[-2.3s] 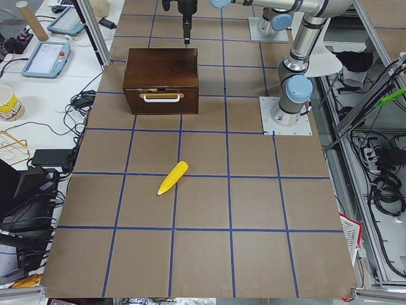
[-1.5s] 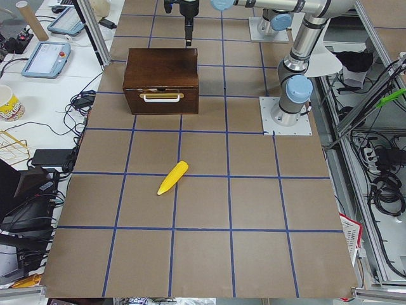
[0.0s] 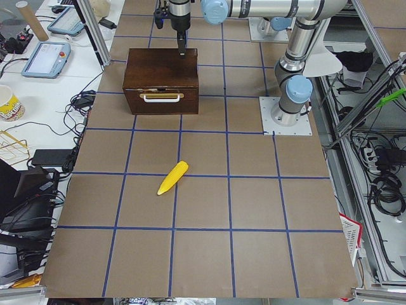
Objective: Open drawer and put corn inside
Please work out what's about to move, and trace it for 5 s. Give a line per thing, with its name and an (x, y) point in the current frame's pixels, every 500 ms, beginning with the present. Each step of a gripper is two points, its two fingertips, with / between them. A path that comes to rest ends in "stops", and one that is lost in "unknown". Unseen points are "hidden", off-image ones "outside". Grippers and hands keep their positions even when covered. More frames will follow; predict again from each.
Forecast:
robot's left gripper: (184, 57)/(183, 44) (175, 76)/(174, 60) (171, 95)/(170, 77) (166, 107)/(166, 89) (163, 112)/(163, 94) (161, 113)/(161, 96) (161, 114)/(161, 97) stops

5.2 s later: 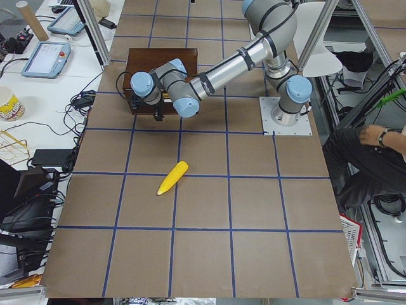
wooden drawer with white handle: (162, 91) (162, 91) (162, 91) (162, 94) (162, 96) (161, 99) (161, 101) (161, 103) stops
robot's left gripper: (162, 117)/(162, 100) (162, 117)/(162, 100) (162, 119)/(161, 102) (161, 123)/(161, 105) (161, 127)/(160, 110) (161, 130)/(160, 113) (162, 133)/(161, 116) (162, 135)/(162, 118) stops

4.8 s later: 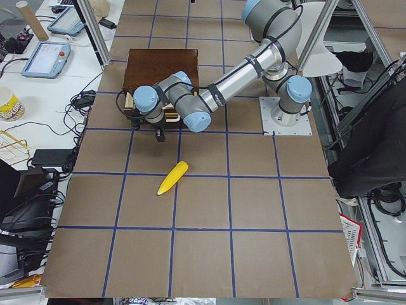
robot's left gripper: (163, 138)/(162, 120) (164, 140)/(162, 122) (163, 141)/(162, 123) (163, 141)/(161, 123) (160, 144)/(159, 126) (167, 158)/(165, 140) (170, 173)/(168, 155) (172, 179)/(170, 162) (175, 181)/(172, 164) (177, 181)/(173, 164) (176, 178)/(174, 168)

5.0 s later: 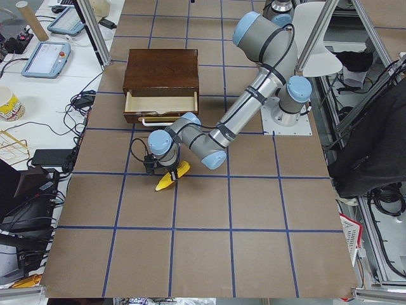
yellow corn cob: (173, 176) (172, 176) (170, 174) (165, 159) (160, 143) (160, 120) (160, 96) (163, 99) (163, 101) (163, 102) (162, 104)
robot's left gripper: (176, 178)/(174, 169) (175, 176)/(174, 171) (174, 176)/(173, 171) (170, 168)/(169, 164) (164, 145)/(164, 141) (160, 113)/(161, 109) (164, 97)/(165, 94) (166, 101)/(168, 98) (167, 103)/(169, 99) (163, 104)/(170, 90) (165, 90)/(172, 76)

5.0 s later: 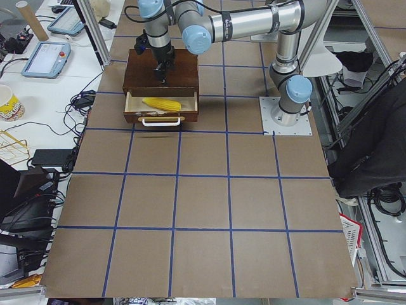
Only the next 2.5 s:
robot's left gripper: (165, 88)/(172, 74) (172, 61)/(176, 48) (186, 45)/(185, 32) (194, 42)/(193, 29) (191, 44)/(193, 31) (190, 44)/(192, 31)

